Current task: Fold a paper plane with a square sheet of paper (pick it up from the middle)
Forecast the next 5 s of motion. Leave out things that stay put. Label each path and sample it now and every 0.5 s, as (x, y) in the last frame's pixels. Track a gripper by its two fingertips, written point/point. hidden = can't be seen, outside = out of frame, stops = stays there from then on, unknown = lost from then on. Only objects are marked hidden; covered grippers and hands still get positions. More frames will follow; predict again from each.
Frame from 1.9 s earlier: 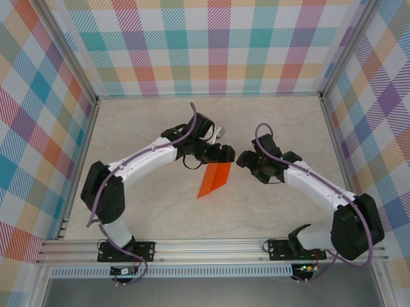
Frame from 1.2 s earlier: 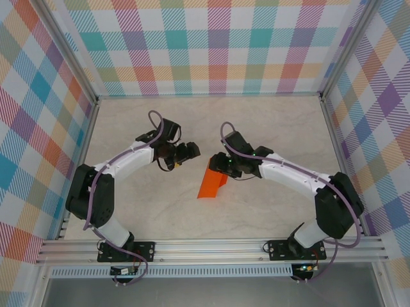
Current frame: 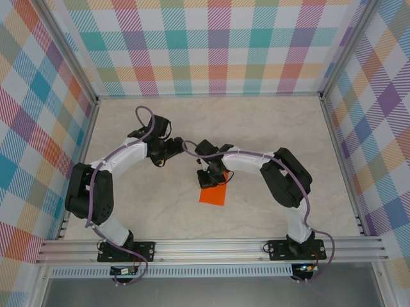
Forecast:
robot's left gripper: (166, 158)/(182, 150) (181, 162)/(191, 155) (210, 181)/(212, 180) (212, 189)/(212, 188) (211, 189)/(212, 189) (212, 188)/(212, 188) (212, 188)/(212, 188) (212, 188)/(212, 188) (212, 188)/(212, 188) (211, 175)/(211, 175) (210, 177)/(210, 177)
robot's right gripper: (204, 188)/(204, 188) (203, 183)/(212, 183) (225, 180)/(238, 187) (227, 184)/(238, 191) (228, 192)/(237, 196) (229, 197)/(236, 201) (227, 200)/(234, 203) (223, 201)/(229, 203) (229, 201)/(229, 201) (230, 202)/(230, 202) (229, 199)/(229, 199)

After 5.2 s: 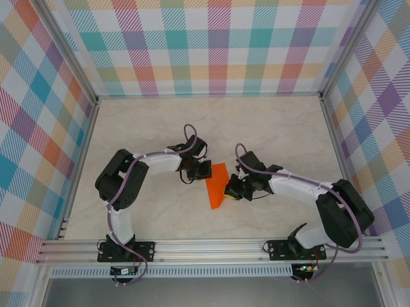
robot's right gripper: (225, 195)/(225, 195) (215, 192)/(215, 192) (214, 189)/(214, 189) stops

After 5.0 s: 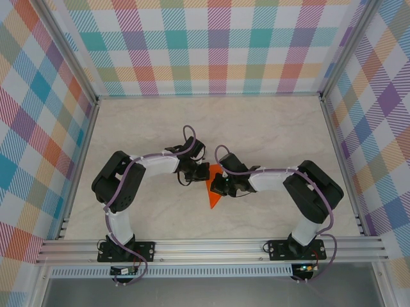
robot's left gripper: (207, 178)/(207, 178) (207, 179)/(207, 179) (207, 179)/(207, 179) (207, 179)/(207, 179) (207, 179)/(207, 179) (197, 170)/(201, 169) (194, 173)/(197, 171) (200, 176)/(202, 175) (205, 180)/(206, 179) (209, 187)/(209, 187) (209, 187)/(209, 187)

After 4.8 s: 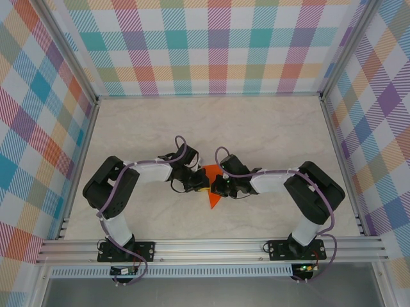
robot's right gripper: (212, 192)/(212, 192) (212, 192)/(212, 192) (212, 192)/(212, 192) (212, 192)/(212, 192) (212, 191)/(212, 191) (209, 200)/(209, 200) (211, 205)/(211, 205) (211, 206)/(212, 206) (211, 208)/(211, 208) (210, 196)/(210, 196) (214, 200)/(214, 200)

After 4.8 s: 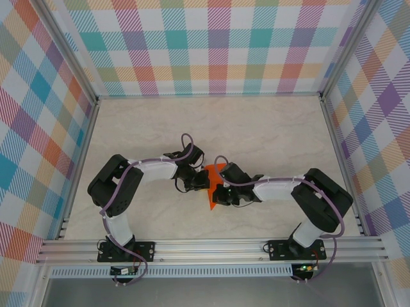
robot's left gripper: (208, 188)/(208, 188) (208, 188)/(208, 188) (208, 188)/(208, 188) (208, 188)/(208, 188) (207, 188)/(207, 188) (210, 177)/(211, 177) (217, 200)/(217, 200) (213, 206)/(213, 206) stops
robot's right gripper: (213, 201)/(213, 201) (214, 191)/(214, 191) (219, 193)/(219, 193) (219, 184)/(219, 184) (223, 189)/(223, 189) (226, 193)/(226, 193) (227, 193)/(227, 193) (228, 193)/(228, 193) (218, 191)/(219, 191) (218, 200)/(218, 200) (215, 200)/(215, 200)

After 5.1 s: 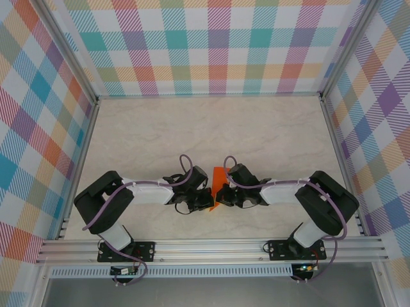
robot's left gripper: (212, 206)/(212, 206) (212, 207)/(212, 207) (212, 204)/(212, 204) (210, 200)/(210, 200) (218, 193)/(218, 193) (218, 195)/(218, 195) (215, 196)/(215, 196) (207, 200)/(207, 200) (200, 202)/(200, 202) (215, 196)/(215, 196) (214, 199)/(214, 199)
robot's right gripper: (216, 200)/(216, 200) (231, 190)/(231, 190) (227, 189)/(227, 189) (224, 192)/(224, 192) (224, 192)/(224, 192) (223, 191)/(223, 191) (224, 191)/(224, 191) (224, 193)/(224, 193) (225, 192)/(225, 192) (223, 189)/(223, 189) (220, 193)/(220, 193)

